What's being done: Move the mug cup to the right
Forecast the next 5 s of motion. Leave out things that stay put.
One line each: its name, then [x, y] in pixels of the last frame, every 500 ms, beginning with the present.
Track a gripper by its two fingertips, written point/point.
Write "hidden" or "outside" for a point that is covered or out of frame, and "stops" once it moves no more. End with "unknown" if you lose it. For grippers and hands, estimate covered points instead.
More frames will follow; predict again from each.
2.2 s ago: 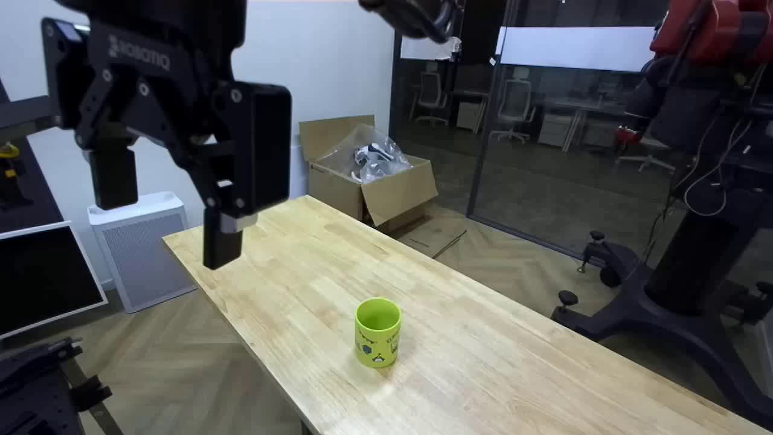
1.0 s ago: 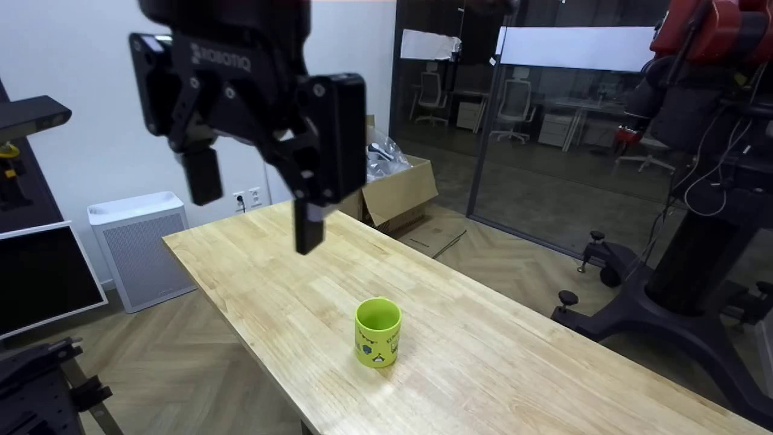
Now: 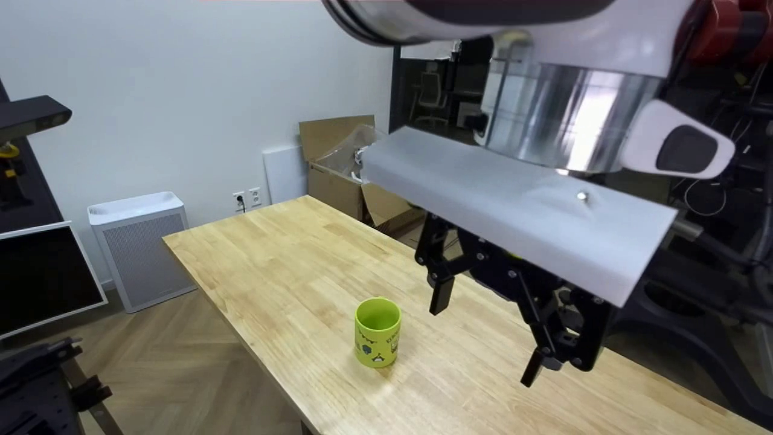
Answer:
green patterned mug: [377, 332] [377, 332] [377, 332] [377, 332] [377, 332] [376, 331] [374, 327] [366, 322] [355, 317] stops
gripper: [527, 377]/[443, 314] [535, 386]/[450, 324] [520, 366]/[455, 327] [464, 340]/[418, 312] [449, 344]/[402, 319] [441, 346]/[394, 328] [450, 330]/[402, 320] [426, 307]/[382, 300] [409, 301]/[368, 292] [407, 311]/[367, 299] [420, 330]/[377, 315]

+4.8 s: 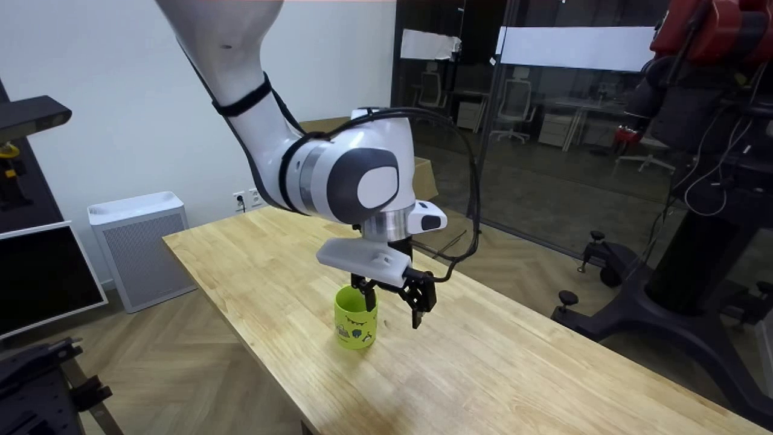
green patterned mug: [355, 317] [355, 317] [355, 317] [355, 317] [355, 317] [361, 315] [361, 314] [360, 314] [356, 317] [362, 316] [383, 319]
gripper: [415, 323]/[373, 308] [421, 328]/[377, 314] [414, 319]/[371, 306] [420, 316]/[376, 304] [420, 305]/[378, 296] [399, 298]/[359, 290] [398, 310]/[364, 302] [384, 315]/[371, 313] [378, 319]/[373, 318] [379, 318]/[374, 317] [405, 325]/[400, 324]

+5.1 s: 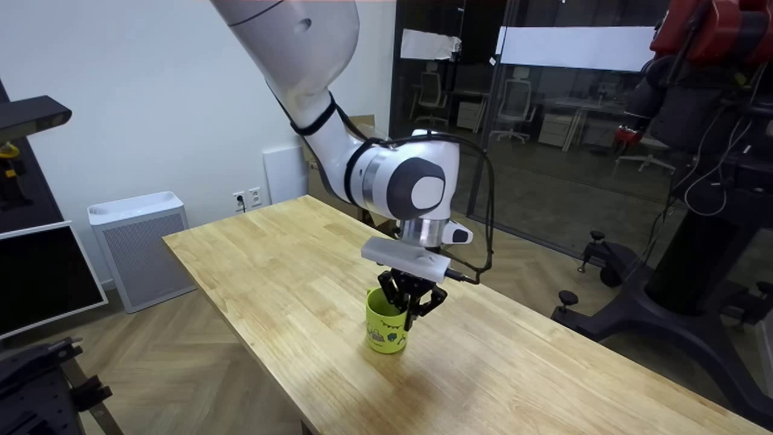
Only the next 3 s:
green patterned mug: [386, 320] [406, 321] [430, 321] [434, 327] [438, 325] [438, 323] [438, 318]
gripper: [407, 327]/[402, 325] [427, 334]/[422, 331] [451, 333]/[446, 330] [454, 339]/[450, 336] [460, 336]/[450, 330] [473, 327]/[446, 310] [458, 303]/[426, 282]

